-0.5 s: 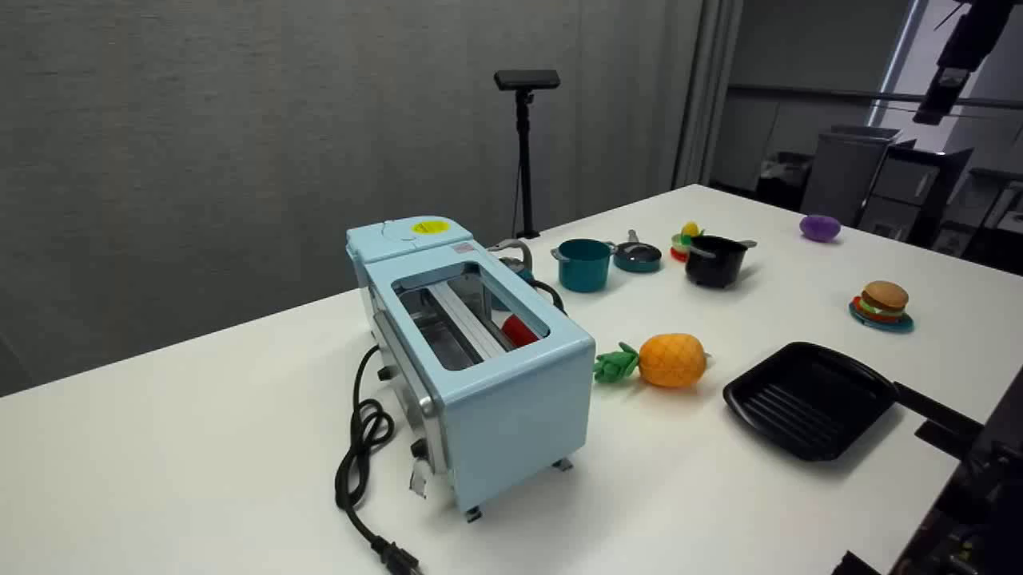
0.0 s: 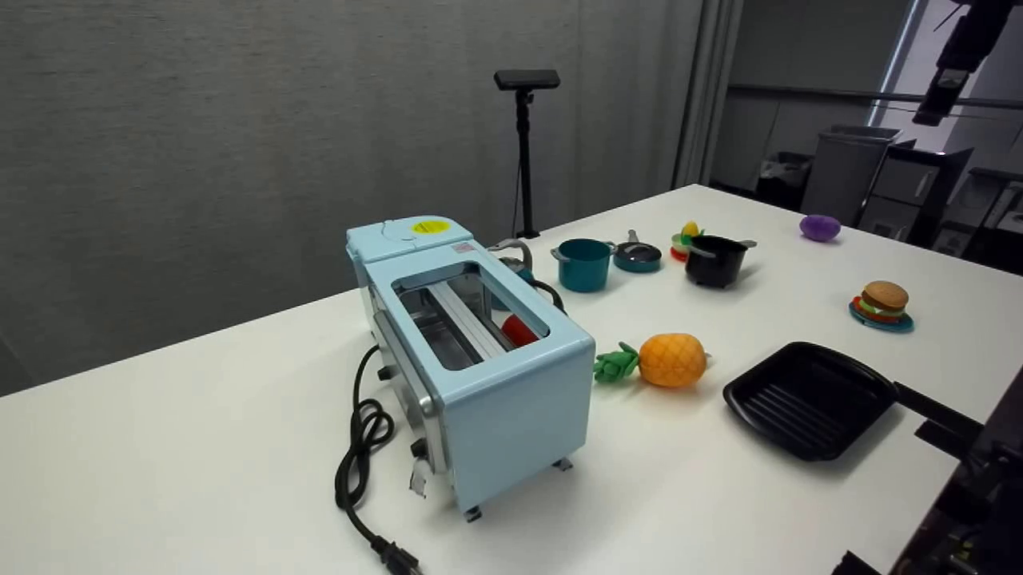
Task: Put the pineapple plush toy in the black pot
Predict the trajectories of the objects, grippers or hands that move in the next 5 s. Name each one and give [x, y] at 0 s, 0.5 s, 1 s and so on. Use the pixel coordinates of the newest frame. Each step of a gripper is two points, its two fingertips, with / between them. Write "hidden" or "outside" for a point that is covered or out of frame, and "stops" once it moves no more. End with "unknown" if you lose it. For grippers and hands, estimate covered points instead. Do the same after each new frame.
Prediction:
gripper: [928, 122]/[934, 115] [928, 122]/[934, 115] [929, 121]/[933, 115] [910, 135]/[914, 132] [868, 197]/[872, 201] [840, 235]/[846, 245] [839, 235]/[846, 245] [803, 246]/[810, 262] [738, 283]/[746, 302] [686, 314]/[692, 335] [666, 333]/[672, 353]

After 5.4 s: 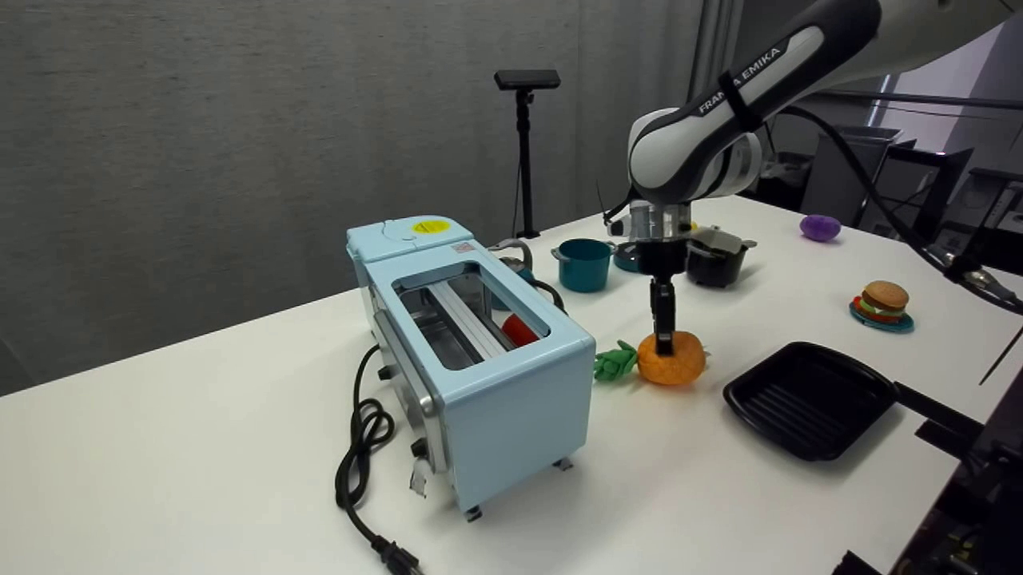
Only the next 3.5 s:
pineapple plush toy: [655, 358] [642, 304] [652, 238] [682, 208] [704, 207] [726, 208] [724, 208] [708, 242]
gripper: [664, 342]/[666, 354] [655, 299]/[654, 302] [666, 233]/[663, 235] [695, 203]/[690, 204] [733, 191]/[727, 193] [742, 201]/[735, 202] [749, 189]/[720, 198] [745, 178]/[708, 190]

